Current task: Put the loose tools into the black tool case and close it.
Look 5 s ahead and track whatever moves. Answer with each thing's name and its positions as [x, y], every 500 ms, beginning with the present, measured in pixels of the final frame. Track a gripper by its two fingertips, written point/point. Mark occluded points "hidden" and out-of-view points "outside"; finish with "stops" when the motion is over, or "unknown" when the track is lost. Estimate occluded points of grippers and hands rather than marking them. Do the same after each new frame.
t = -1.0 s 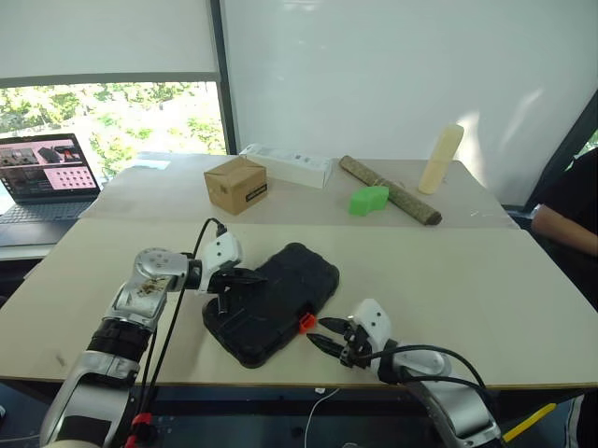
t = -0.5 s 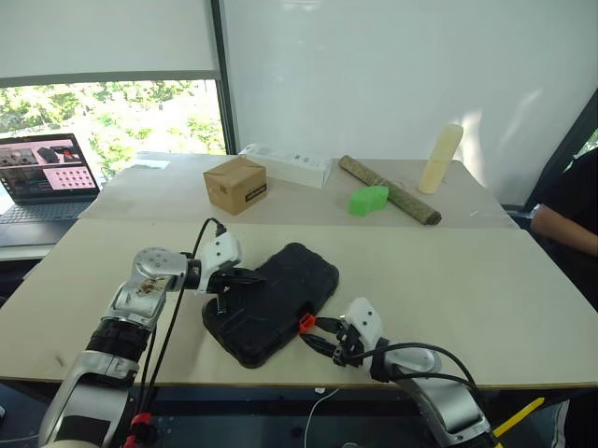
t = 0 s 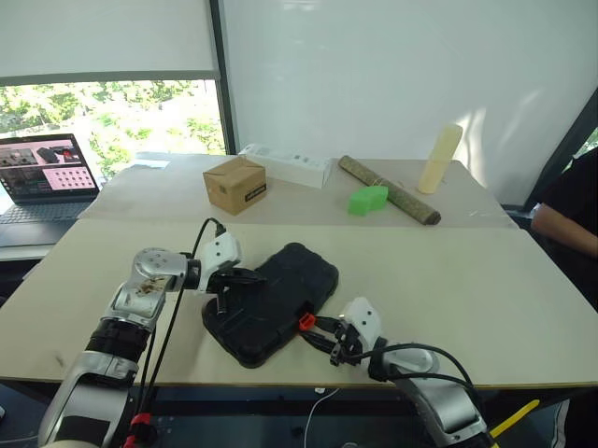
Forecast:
left gripper: [266, 277]/[267, 280] [266, 277]/[267, 280] [266, 278]/[267, 280] [265, 278]/[266, 281] [263, 279]/[265, 282] [263, 279]/[265, 282] [262, 279]/[264, 282] [263, 278]/[265, 281] [266, 277]/[268, 280] [247, 276]/[251, 285] [197, 273]/[208, 296]
right gripper: [307, 319]/[298, 331] [311, 318]/[301, 332] [312, 319]/[304, 331] [315, 323]/[309, 333] [319, 328]/[314, 334] [310, 323]/[309, 326] [305, 321]/[304, 323] [300, 316]/[299, 319] [300, 316]/[300, 319] [323, 310]/[319, 321] [379, 296]/[365, 329]

